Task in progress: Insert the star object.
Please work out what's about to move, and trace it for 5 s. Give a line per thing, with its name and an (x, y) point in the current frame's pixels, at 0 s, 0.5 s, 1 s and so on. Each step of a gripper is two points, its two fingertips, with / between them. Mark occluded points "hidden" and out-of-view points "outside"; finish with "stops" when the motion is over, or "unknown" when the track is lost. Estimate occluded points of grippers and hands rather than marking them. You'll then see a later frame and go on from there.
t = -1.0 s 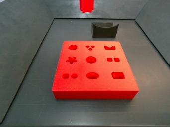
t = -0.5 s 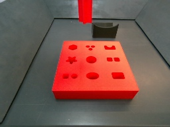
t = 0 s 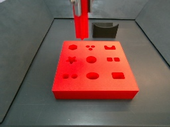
red star peg: (81, 20) (74, 37) (72, 40) (71, 47) (71, 47) (71, 47) (71, 46) (71, 48) (71, 54) (71, 58) (71, 60)
gripper: (89, 12)/(76, 15) (82, 32)/(70, 36) (79, 35)/(69, 40) (77, 41)/(68, 47) (77, 42)/(69, 47) (78, 42)/(68, 46) (78, 42)/(67, 46) (78, 44)/(67, 47) (78, 50)/(68, 53) (78, 54)/(68, 58) (77, 56)/(67, 60)

